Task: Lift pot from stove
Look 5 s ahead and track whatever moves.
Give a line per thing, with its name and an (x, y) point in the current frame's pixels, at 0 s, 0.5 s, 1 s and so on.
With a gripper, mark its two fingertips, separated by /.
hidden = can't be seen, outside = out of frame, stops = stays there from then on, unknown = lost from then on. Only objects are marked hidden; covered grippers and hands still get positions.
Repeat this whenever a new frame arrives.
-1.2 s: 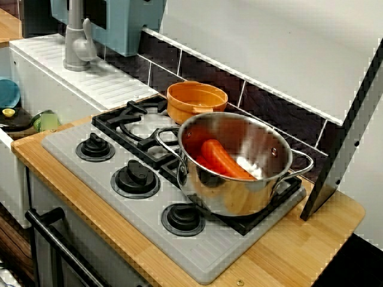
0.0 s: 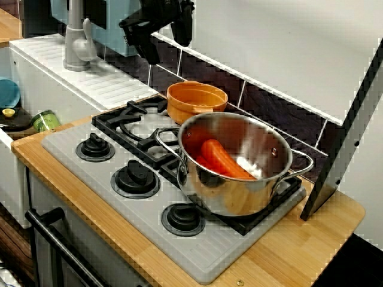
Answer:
small orange pot: (197, 104) (197, 104) (197, 104) (197, 104) (197, 104) (197, 104) (197, 104) (196, 104) (194, 102) (191, 101) (188, 99)
black robot gripper: (154, 63)/(186, 45) (162, 66)/(195, 50) (164, 63)/(197, 50) (155, 50)/(190, 41) (147, 36)/(184, 32) (149, 55)/(185, 50) (150, 73)/(186, 67) (152, 88)/(186, 82) (151, 93)/(180, 88) (150, 98)/(174, 93) (150, 102)/(169, 99)

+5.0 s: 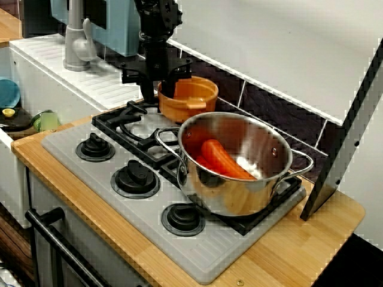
small orange pot: (188, 99) (188, 75) (188, 51) (188, 38) (187, 33) (189, 22) (192, 11) (195, 5) (198, 3) (200, 2) (201, 2)
black robot gripper: (150, 102)/(169, 99) (152, 79)/(169, 75) (155, 56)/(168, 52) (155, 43)/(167, 40) (153, 38)/(166, 35) (154, 28)/(167, 25) (155, 17)/(169, 14) (158, 12)/(171, 9) (161, 11)/(175, 7) (162, 10)/(176, 6) (164, 10)/(177, 6)

